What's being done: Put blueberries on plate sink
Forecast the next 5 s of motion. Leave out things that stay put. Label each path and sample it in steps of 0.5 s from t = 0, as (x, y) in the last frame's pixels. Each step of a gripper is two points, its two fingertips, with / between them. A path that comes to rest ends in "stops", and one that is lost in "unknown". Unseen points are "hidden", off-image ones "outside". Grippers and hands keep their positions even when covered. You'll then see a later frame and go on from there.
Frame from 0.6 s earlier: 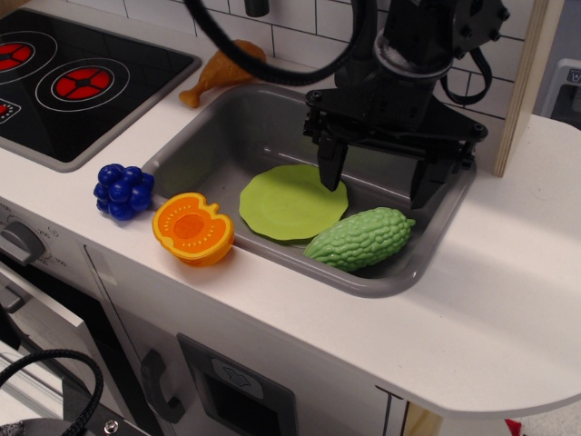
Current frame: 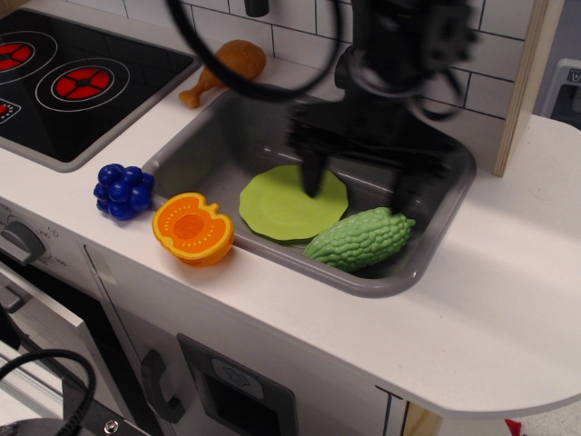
blue toy blueberry cluster: (123, 192) (123, 192) (123, 192) (123, 192) (123, 192) (123, 192) (123, 192) (137, 174) (160, 144) (234, 137) (264, 154)
black robot gripper: (310, 196)/(397, 213) (209, 157)/(291, 165) (107, 118)/(186, 117) (85, 135)/(166, 127) (71, 154)/(152, 141) (78, 189)/(154, 169) (90, 210)/(159, 188) (109, 200)/(175, 175) (133, 171)/(197, 144) (208, 163)/(267, 136) (240, 176)/(295, 152)

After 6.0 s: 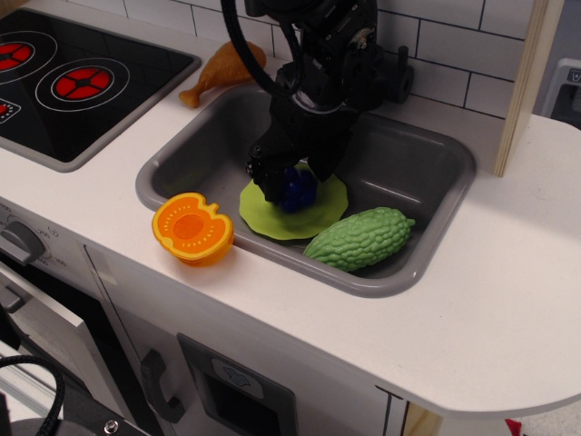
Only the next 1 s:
black robot gripper: (273, 202)/(322, 181) (269, 168)/(327, 146) (267, 147)/(330, 124)

